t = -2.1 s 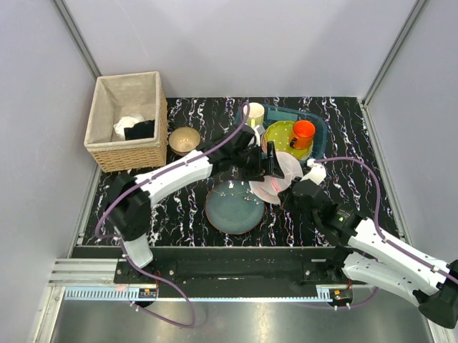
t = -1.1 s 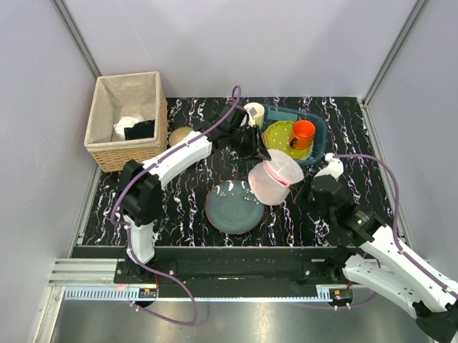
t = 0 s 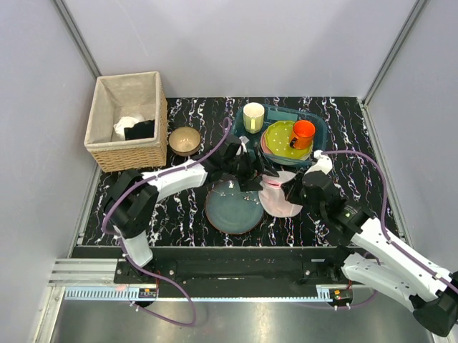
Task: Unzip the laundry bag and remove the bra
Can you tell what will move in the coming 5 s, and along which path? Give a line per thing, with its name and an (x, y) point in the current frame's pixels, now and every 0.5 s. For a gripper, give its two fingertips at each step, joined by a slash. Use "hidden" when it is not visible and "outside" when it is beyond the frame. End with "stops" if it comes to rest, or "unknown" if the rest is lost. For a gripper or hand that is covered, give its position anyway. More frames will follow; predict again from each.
white mesh laundry bag with pink trim: (281, 194) (281, 193) (279, 188) (283, 194) (283, 194) (283, 192) (284, 190) (294, 208) (297, 215) stops
red bra with black straps: (277, 189) (280, 191) hidden (281, 195) (281, 195) (282, 194) (283, 194) (288, 196) stops
robot's left gripper: (263, 188)/(278, 175) (274, 178)/(274, 178) (265, 174)/(265, 174) (252, 191)/(271, 188) (255, 176)/(272, 173) (266, 170)/(266, 170) (284, 171)/(286, 171) (277, 180)/(291, 194) (264, 185)/(281, 190) (272, 190)/(272, 190) (272, 190)/(272, 190)
robot's right gripper: (283, 186)/(283, 186) (289, 192)/(289, 192) (293, 204)/(300, 206) (301, 181)/(320, 187) (304, 184)/(324, 191) (304, 185)/(324, 191) (311, 182)/(331, 191) (339, 179)/(358, 191) (308, 185)/(331, 195) (293, 203)/(311, 215) (298, 198)/(315, 214)

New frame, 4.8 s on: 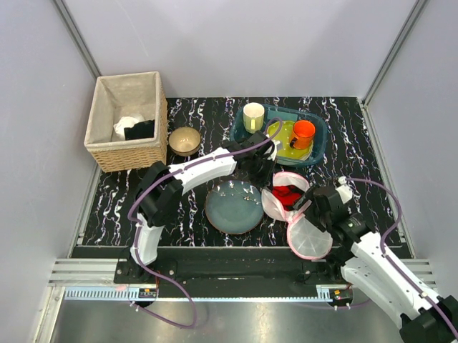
white mesh laundry bag with pink trim: (297, 215) (297, 215) (296, 213) (282, 181) (281, 188) (280, 191) stops
red bra with black straps: (288, 196) (288, 196) (287, 195) (277, 177) (272, 181) (269, 183) (268, 183) (267, 165) (253, 141) (201, 113) (157, 113)
robot's left gripper: (272, 190)/(272, 190) (271, 190)/(271, 190) (269, 190)/(269, 190) (258, 179)/(258, 179) (244, 178)/(257, 181) (270, 175)/(280, 178) (275, 189)/(276, 189) (275, 162)/(275, 162) (251, 133)/(251, 133) (201, 99)/(201, 99) (132, 95)/(132, 95)
robot's right gripper: (294, 203)/(310, 216) (302, 201)/(315, 211) (307, 202)/(307, 202) (298, 165)/(298, 165) (287, 169)/(287, 169) (288, 173)/(288, 173) (288, 175)/(288, 175) (289, 179)/(289, 179) stops

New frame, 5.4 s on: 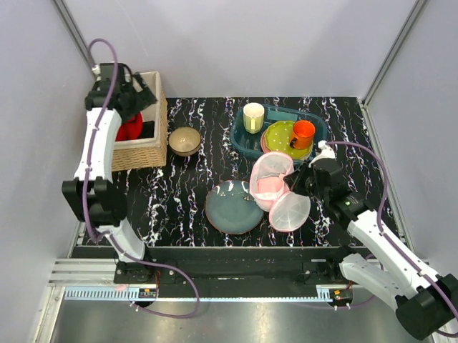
white mesh laundry bag with pink trim: (280, 191) (282, 195) (283, 199) (285, 204) (285, 207) (286, 208) (285, 208) (284, 207) stops
pale pink bra: (270, 186) (272, 188) (275, 190) (279, 192) (281, 193) (283, 191) (286, 183) (280, 160) (218, 109) (155, 93) (130, 111)
robot's left gripper: (133, 115)/(154, 102) (222, 152)/(236, 151) (269, 178)/(281, 179) (280, 183)/(292, 182) (276, 198)/(290, 201) (282, 196)/(282, 196) (285, 160)/(285, 160) (271, 137)/(271, 137) (221, 76)/(221, 76) (120, 65)/(120, 65) (116, 86)/(116, 86)
robot's right gripper: (285, 179)/(285, 179) (283, 179)/(283, 179) (290, 190)/(290, 190) (297, 196)/(297, 196) (300, 203)/(300, 203) (301, 202)/(301, 202) (302, 202)/(302, 202) (302, 201)/(302, 201) (301, 201)/(301, 201) (299, 200)/(299, 200) (298, 200)/(298, 200)

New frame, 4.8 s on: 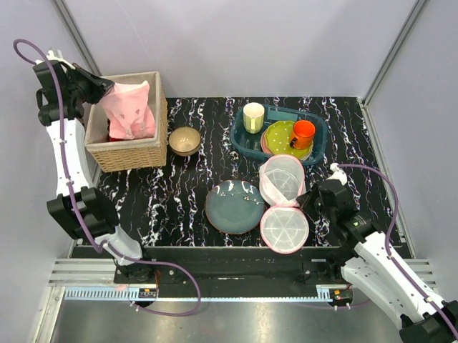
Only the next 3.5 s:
white mesh laundry bag with pink trim: (284, 204) (284, 204) (284, 204) (286, 203) (300, 198) (334, 196) (343, 212) (343, 212)
pale pink bra: (130, 111) (133, 111) (138, 112) stops
robot's left gripper: (112, 82)/(112, 82) (113, 68)/(113, 68) (129, 108)/(146, 92) (167, 110)/(189, 102) (203, 149)/(225, 146) (206, 151)/(227, 149) (200, 151)/(222, 149) (187, 170)/(210, 169)
robot's right gripper: (298, 199)/(298, 199) (298, 200)/(298, 200) (297, 199)/(297, 199) (299, 196)/(299, 196) (319, 183)/(319, 183) (328, 168)/(352, 181) (313, 166)/(337, 177) (305, 169)/(329, 180)

